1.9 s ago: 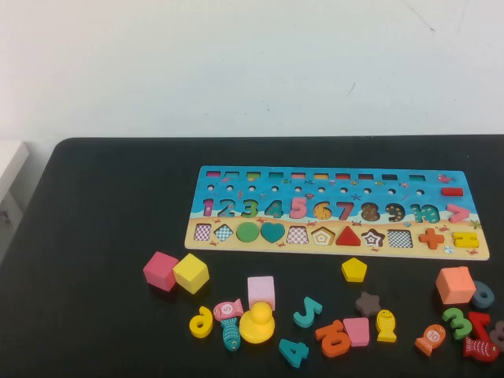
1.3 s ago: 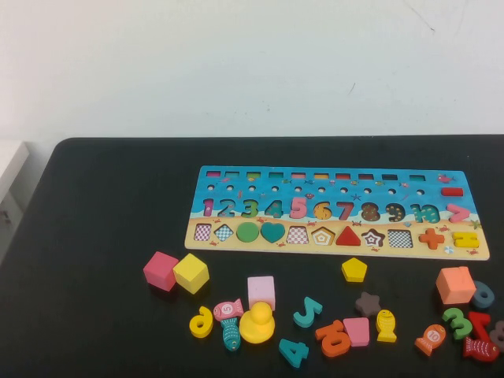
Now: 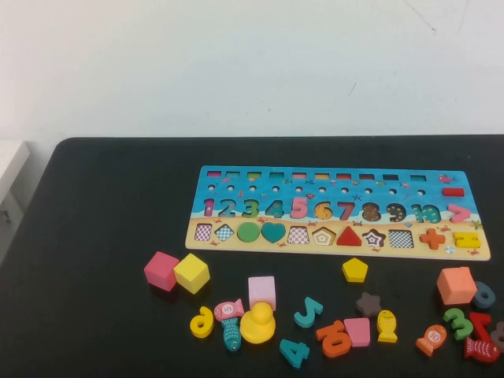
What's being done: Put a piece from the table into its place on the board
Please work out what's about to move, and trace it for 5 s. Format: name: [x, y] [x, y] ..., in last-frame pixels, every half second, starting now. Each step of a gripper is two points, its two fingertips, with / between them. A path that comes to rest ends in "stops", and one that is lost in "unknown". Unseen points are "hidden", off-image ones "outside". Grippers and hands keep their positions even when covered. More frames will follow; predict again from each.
yellow pentagon piece: [354, 269] [354, 269] [354, 269] [354, 269] [354, 269] [354, 269] [354, 269] [354, 269] [338, 248] [327, 234] [325, 234]
robot's right gripper: outside outside outside outside [369, 253]/[370, 252] [348, 253]/[373, 245] [346, 263]/[377, 255] [337, 269]/[369, 265] [335, 270]/[359, 267] [310, 225]/[333, 221] [316, 236]/[338, 230]

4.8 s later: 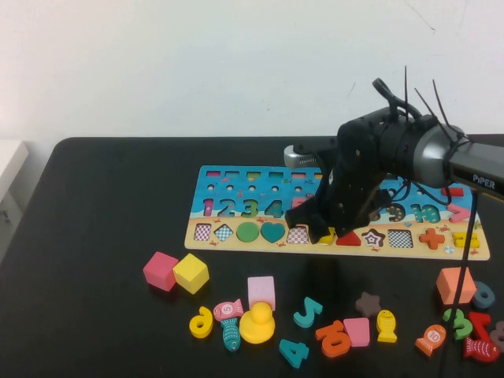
robot's right gripper: [312, 235]/[335, 230] [316, 240]/[338, 233] [313, 236]/[334, 229] [316, 238]/[337, 231] [317, 229]/[339, 222] [319, 238]/[341, 231] [319, 238]/[341, 232] [317, 241]/[339, 235] [316, 241]/[338, 235] [318, 242]/[340, 235] [322, 240]/[344, 233]

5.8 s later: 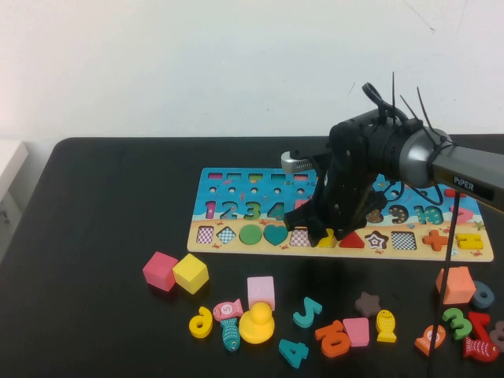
yellow pentagon piece: [324, 237] [325, 237] [328, 237] [325, 237] [328, 235] [334, 236] [336, 230] [337, 230] [338, 232] [337, 235] [336, 237]
robot's right gripper: [312, 242]/[334, 237] [314, 240]/[336, 233] [318, 242]/[340, 236] [314, 240]/[336, 234] [318, 238]/[340, 232] [324, 240]/[347, 234] [322, 229]/[345, 224] [328, 235]/[351, 230] [327, 237]/[351, 232] stops

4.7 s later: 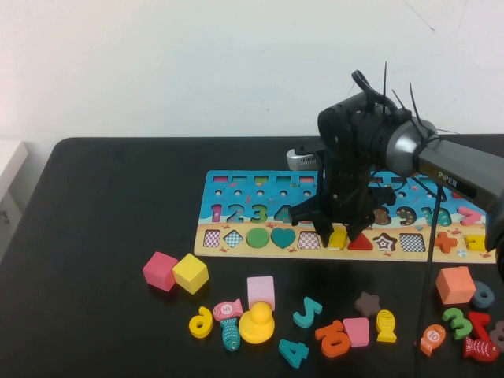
robot's right gripper: [326, 240]/[349, 235] [326, 240]/[349, 235] [324, 240]/[351, 234] [321, 228]/[350, 221] [343, 230]/[344, 229] [338, 235]/[339, 234] [341, 196]/[342, 196] [389, 18]/[390, 17] outside [483, 209]/[484, 207] [481, 343]/[481, 341]

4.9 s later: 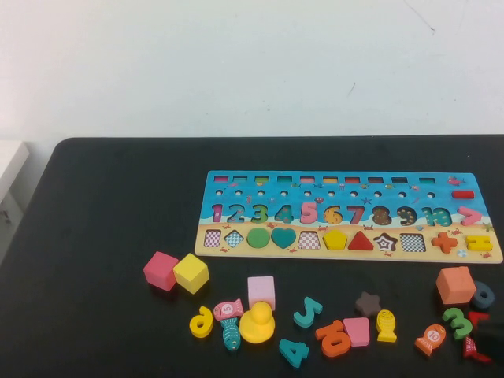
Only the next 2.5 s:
robot's right gripper: [476, 322]/[477, 321] outside outside outside outside outside

